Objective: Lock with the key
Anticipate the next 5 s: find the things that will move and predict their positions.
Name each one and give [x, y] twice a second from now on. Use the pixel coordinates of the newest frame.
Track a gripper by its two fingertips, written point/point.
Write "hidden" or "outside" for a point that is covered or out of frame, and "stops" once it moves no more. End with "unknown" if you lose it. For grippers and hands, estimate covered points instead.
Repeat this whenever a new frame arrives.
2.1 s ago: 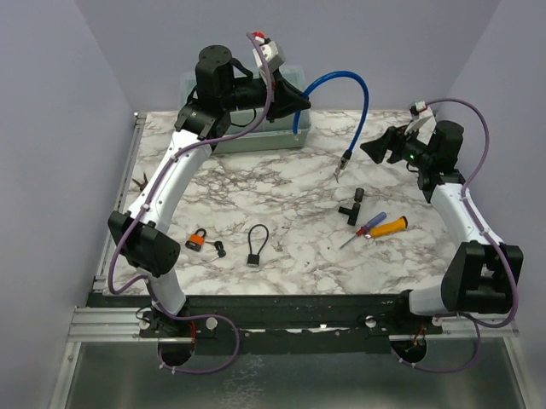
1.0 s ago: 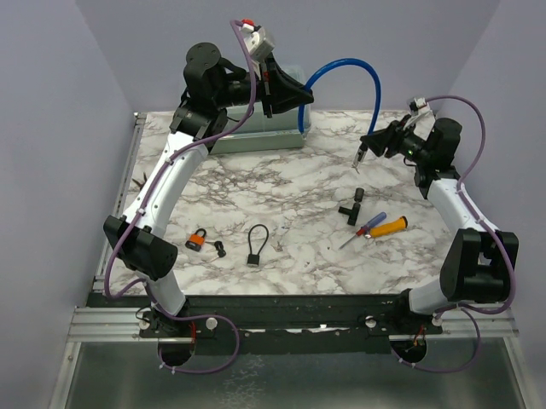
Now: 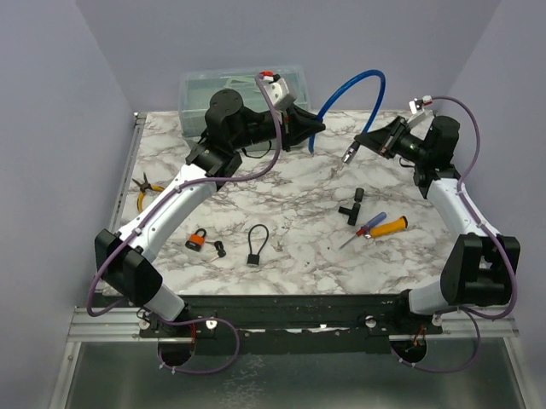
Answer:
blue cable lock: [347, 116] [358, 122] [359, 124] [359, 124] [358, 124] [355, 126] [351, 127] [344, 122] [344, 121] [345, 118] [347, 115]
silver keys on ring: [340, 168] [331, 176] [324, 179] [322, 179] [322, 180] [319, 181] [315, 182] [314, 182] [313, 182] [314, 179] [316, 175]
robot's left gripper: [323, 121]/[324, 123] [345, 132]/[345, 134] [347, 130]/[348, 132] [347, 129]/[348, 131] [345, 130]/[346, 132] [344, 135]/[345, 137] [340, 142]/[341, 144] [320, 128]/[335, 144] [305, 129]/[319, 148] [302, 164]/[311, 174] [305, 173]/[314, 185]
robot's right gripper: [356, 138]/[356, 139] [348, 146]/[348, 146] [342, 148]/[342, 148] [341, 147]/[341, 147] [341, 146]/[341, 147] [338, 147]/[339, 148] [334, 150]/[334, 151] [333, 150]/[333, 151] [333, 149]/[333, 150] [333, 148]/[333, 148] [335, 143]/[336, 144]

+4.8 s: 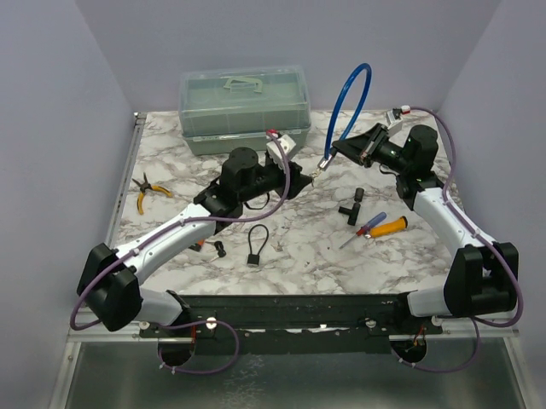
blue cable lock: [346, 116] [348, 115] [349, 115] [352, 112] [354, 111] [351, 111] [349, 112] [348, 114] [351, 115] [351, 114] [359, 115]
robot's left gripper: [303, 168]/[312, 178] [312, 172]/[320, 183] [314, 165]/[322, 175] [318, 166]/[321, 169] [321, 165]/[322, 165] [322, 168]/[322, 168] [321, 172]/[322, 172] [322, 176]/[322, 176] [323, 177]/[324, 178] [325, 177]/[326, 177] [320, 206]/[320, 206]
robot's right gripper: [334, 144]/[335, 145] [336, 142]/[336, 143] [336, 143]/[337, 144] [337, 141]/[337, 141] [338, 138]/[338, 138] [339, 138]/[339, 139] [339, 139]/[339, 139] [339, 141]/[339, 141] [341, 142]/[341, 142] [342, 140]/[342, 141] [357, 124]/[357, 124]

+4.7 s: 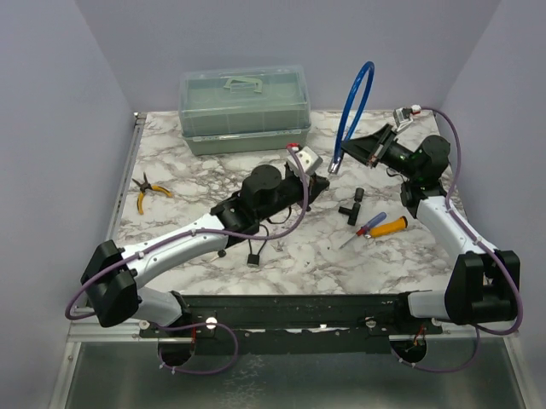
blue cable lock: [352, 117] [364, 114] [353, 135] [306, 193] [298, 199] [296, 201] [299, 212] [300, 219] stops
silver keys on ring: [327, 183] [313, 185] [294, 175] [265, 149] [256, 154] [260, 153] [270, 150] [270, 151] [271, 159] [271, 168] [269, 166]
robot's left gripper: [329, 184]/[329, 184] [321, 208]/[321, 208] [290, 175]/[290, 175] [264, 147]/[264, 147] [255, 151]/[255, 151] [252, 150]/[253, 150] [270, 150]/[271, 150] [269, 150]/[269, 150] [269, 151]/[269, 151] [272, 166]/[272, 167] [267, 165]/[268, 165]
robot's right gripper: [342, 142]/[342, 142] [357, 123]/[357, 124] [348, 152]/[348, 152] [330, 193]/[330, 193] [323, 203]/[324, 202] [324, 215]/[325, 215] [326, 228]/[327, 228] [325, 231]/[328, 232] [320, 222]/[335, 227] [315, 192]/[327, 188] [308, 186]/[321, 181]

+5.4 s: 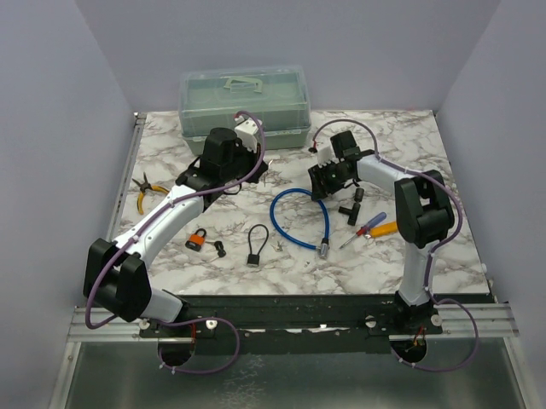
blue cable lock: [299, 222] [305, 225] [309, 229] stops
silver keys on ring: [268, 168] [269, 168] [276, 190] [303, 218] [329, 232] [334, 233] [334, 233] hidden hidden hidden hidden
orange-handled tool: [387, 228] [387, 228] [387, 228] [387, 228] [387, 228] [387, 228] [384, 221] [379, 203] [374, 186] [371, 179] [370, 178]
blue and red screwdriver: [363, 230] [363, 230] [363, 230] [363, 230] [363, 230] [363, 230] [360, 230] [359, 224] [357, 219] stops
robot's left gripper: [267, 167]/[267, 167] [268, 168]/[268, 168] [276, 188]/[277, 188] [302, 215]/[302, 215] [342, 236]/[342, 236] [340, 233]/[341, 233] [339, 228]/[339, 228] [335, 222]/[335, 223] [336, 222]/[336, 223] [352, 229]/[352, 229] [336, 237]/[336, 237]
robot's right gripper: [312, 199]/[321, 194] [325, 206]/[327, 204] [327, 212]/[334, 209] [327, 180]/[342, 176] [366, 175]/[380, 174] [378, 238]/[387, 230] [373, 249]/[385, 243] [365, 210]/[381, 207] [359, 180]/[375, 178] [366, 185]/[378, 183] [344, 244]/[349, 240]

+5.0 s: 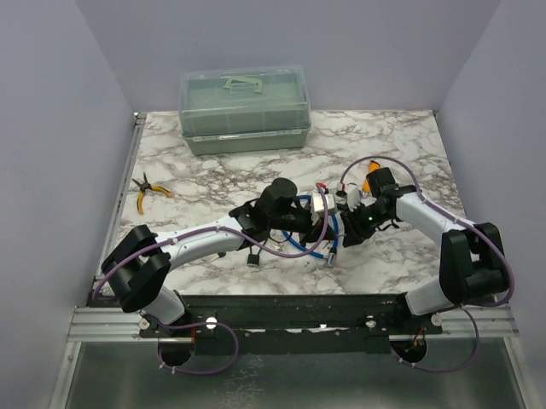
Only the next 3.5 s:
silver keys on ring: hidden hidden [343, 239] [348, 243] [354, 247] stops
blue and red screwdriver: [358, 216] [367, 214] [378, 212] [381, 208] stops
robot's left gripper: [336, 237]/[336, 237] [333, 240]/[333, 240] [345, 236]/[345, 236] [364, 237]/[364, 237] [360, 244]/[360, 244] [363, 229]/[364, 248] [301, 171]/[315, 193] [197, 175]/[222, 177]
robot's right gripper: [344, 244]/[349, 240] [351, 238]/[356, 234] [367, 218]/[374, 214] [379, 181]/[386, 178] [377, 178]/[385, 176] [375, 177]/[385, 175] [370, 164]/[383, 161] [359, 191]/[374, 189]

